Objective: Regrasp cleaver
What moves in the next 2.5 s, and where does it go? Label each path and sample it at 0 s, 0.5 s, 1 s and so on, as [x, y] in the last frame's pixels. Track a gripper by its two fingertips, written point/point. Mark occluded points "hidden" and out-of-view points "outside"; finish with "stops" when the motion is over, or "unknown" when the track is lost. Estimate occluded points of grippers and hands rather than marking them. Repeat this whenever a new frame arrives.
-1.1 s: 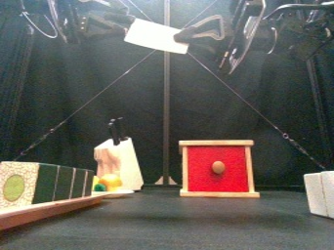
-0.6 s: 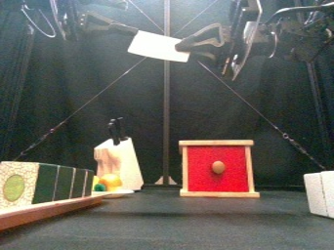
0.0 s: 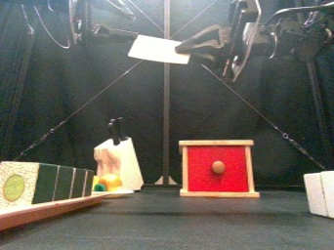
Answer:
cleaver with black handle: [153, 47] [154, 49] [152, 53] [142, 60] [134, 64] [131, 67]
left gripper: [134, 19]/[126, 42] [113, 47]/[106, 63] [93, 38]/[99, 59] [87, 43]/[98, 63] [91, 47]/[101, 65] [93, 53]/[102, 67]
right gripper: [175, 50]/[179, 51] [175, 51]/[179, 52] [175, 53]/[179, 55] [165, 60]/[169, 61] [157, 64]/[162, 65] [155, 66]/[160, 67]

